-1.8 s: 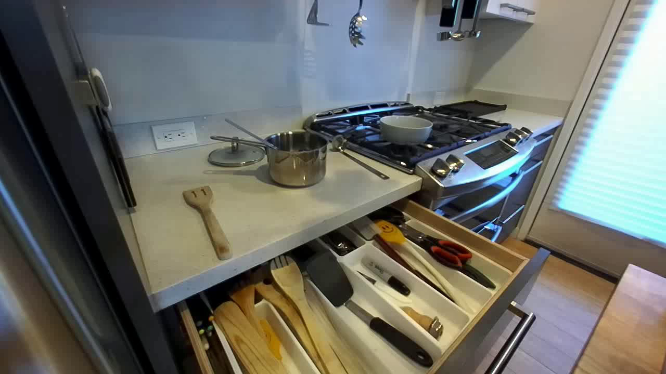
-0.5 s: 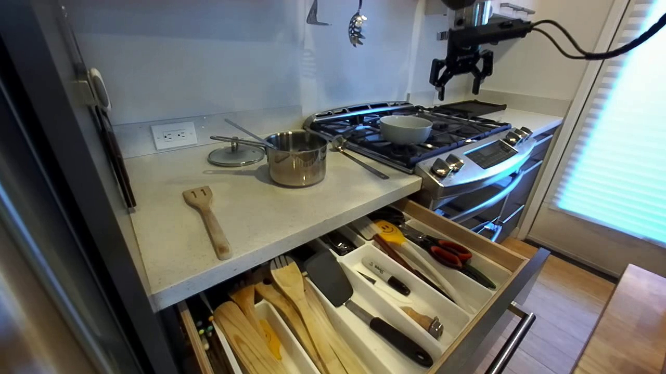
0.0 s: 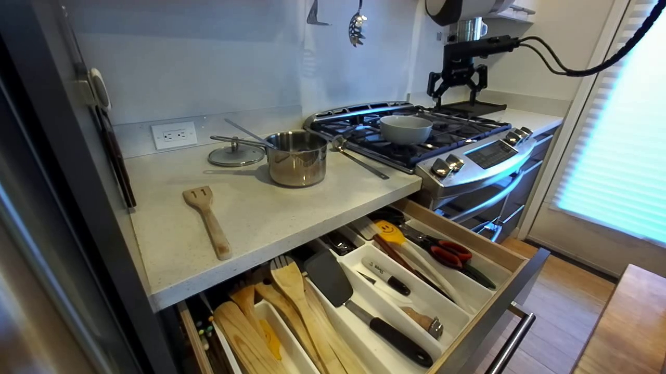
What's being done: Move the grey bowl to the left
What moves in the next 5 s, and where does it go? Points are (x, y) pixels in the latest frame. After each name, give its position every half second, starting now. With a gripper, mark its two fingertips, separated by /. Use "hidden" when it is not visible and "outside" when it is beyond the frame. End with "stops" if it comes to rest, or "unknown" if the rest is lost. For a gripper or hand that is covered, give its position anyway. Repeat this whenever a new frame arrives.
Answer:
grey bowl: (406, 129) (406, 129) (406, 129) (406, 129) (404, 129) (403, 129) (399, 124) (395, 118) (359, 109) (333, 104) (316, 99)
gripper: (471, 105)/(440, 110) (456, 112)/(425, 110) (444, 120)/(418, 111) (441, 121)/(418, 111) (434, 134)/(413, 124) (423, 142)/(413, 136) (418, 139)/(416, 138) (414, 131)/(412, 130) (384, 119)/(383, 118) (363, 116)/(361, 115) (346, 111)/(343, 110)

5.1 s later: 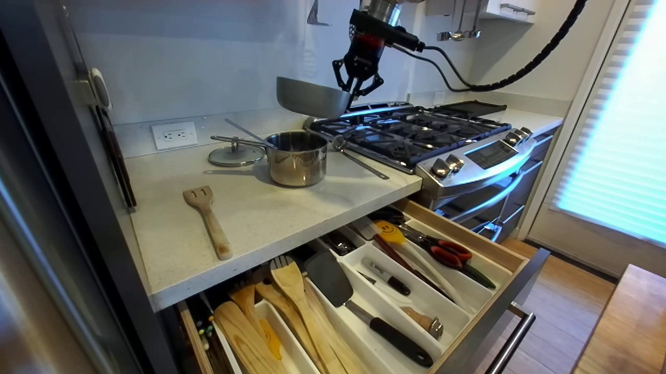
grey bowl: (312, 98) (267, 128) (209, 152) (216, 178) (226, 178) (238, 174) (249, 169) (248, 166) (238, 167) stops
steel saucepan: (296, 158) (296, 158) (296, 158) (296, 158) (296, 158) (299, 157) (305, 155) stops
utensil with thin grey handle: (268, 143) (268, 143) (268, 143) (268, 143) (269, 143) (273, 143) (279, 141) (285, 139) stops
gripper: (347, 111)/(345, 110) (313, 131)/(311, 131) (258, 149)/(255, 149) (263, 177)/(260, 177) (272, 175)/(269, 175) (283, 171)/(280, 171) (292, 168)/(289, 168) (285, 167)/(283, 167) (273, 170)/(270, 170) (271, 164)/(255, 162) (273, 129)/(233, 127)

